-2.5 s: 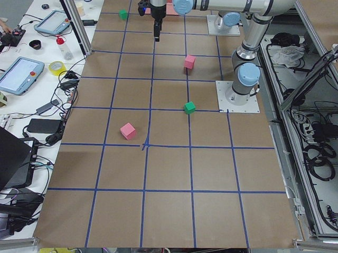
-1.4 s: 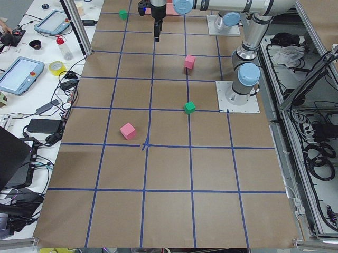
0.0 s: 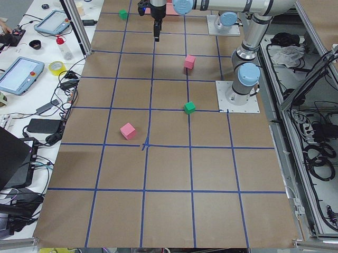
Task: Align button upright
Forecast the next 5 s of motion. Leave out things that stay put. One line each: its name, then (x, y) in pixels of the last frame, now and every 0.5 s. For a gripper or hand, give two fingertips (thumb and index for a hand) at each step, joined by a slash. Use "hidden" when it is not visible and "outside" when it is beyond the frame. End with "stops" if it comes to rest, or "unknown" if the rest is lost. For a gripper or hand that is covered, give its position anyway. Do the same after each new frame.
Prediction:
robot's right gripper: outside outside outside outside (161, 4)/outside (161, 6)/(164, 0) (162, 8)/(165, 2) (163, 10)/(166, 4) (164, 9)/(165, 6) (163, 4)/(164, 1) outside

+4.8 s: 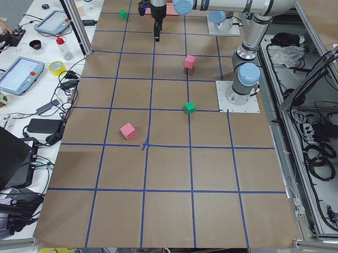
robot's left gripper: (158, 42)/(160, 32) (158, 42)/(160, 32) (158, 42)/(160, 32) (158, 42)/(160, 32) (158, 42)/(160, 32) (158, 42)/(160, 32) (158, 42)/(160, 32) (158, 42)/(160, 32) (158, 43)/(160, 33) (156, 46)/(158, 36) (148, 49)/(150, 39)
robot's right gripper: outside outside (144, 4)/(145, 1) (135, 32)/(137, 30) (135, 46)/(137, 44) (136, 54)/(139, 51) (138, 56)/(140, 54) (138, 57)/(142, 53) (141, 49)/(145, 43) (148, 34)/(149, 28) (153, 19)/(154, 13)

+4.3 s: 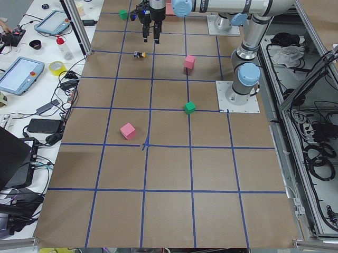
human hand: (7, 33)/(12, 32) (6, 31)/(10, 30) (5, 30)/(9, 28) (4, 27)/(7, 25) (3, 20)/(6, 18) (1, 17)/(3, 16) outside outside outside outside outside
robot's left gripper: (157, 44)/(159, 34) (152, 48)/(154, 38) (146, 48)/(148, 39) (146, 54)/(148, 44) (150, 59)/(152, 50) (152, 62)/(154, 53) (145, 59)/(147, 51) (143, 60)/(145, 51) (142, 60)/(144, 52) (142, 59)/(143, 55) (141, 55)/(142, 51)
robot's right gripper: (146, 43)/(148, 37) (151, 24)/(152, 18) (154, 15)/(154, 9) (155, 4)/outside outside outside outside outside outside outside outside

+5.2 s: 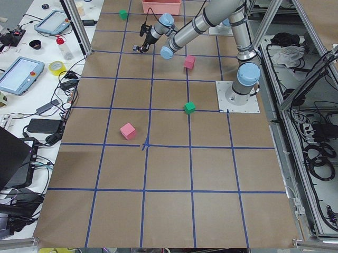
yellow-capped push button: (138, 49) (146, 46) (153, 43) (156, 42) (155, 45) (153, 47) (155, 48) stops
robot's left gripper: (141, 52)/(142, 48) (149, 46)/(149, 42) (158, 43)/(158, 39) (157, 43)/(156, 39) (154, 46)/(153, 42) (156, 48)/(154, 45) (158, 48)/(157, 45) (159, 49)/(157, 45) (158, 45)/(155, 38) (161, 31)/(159, 23) (163, 30)/(163, 21)

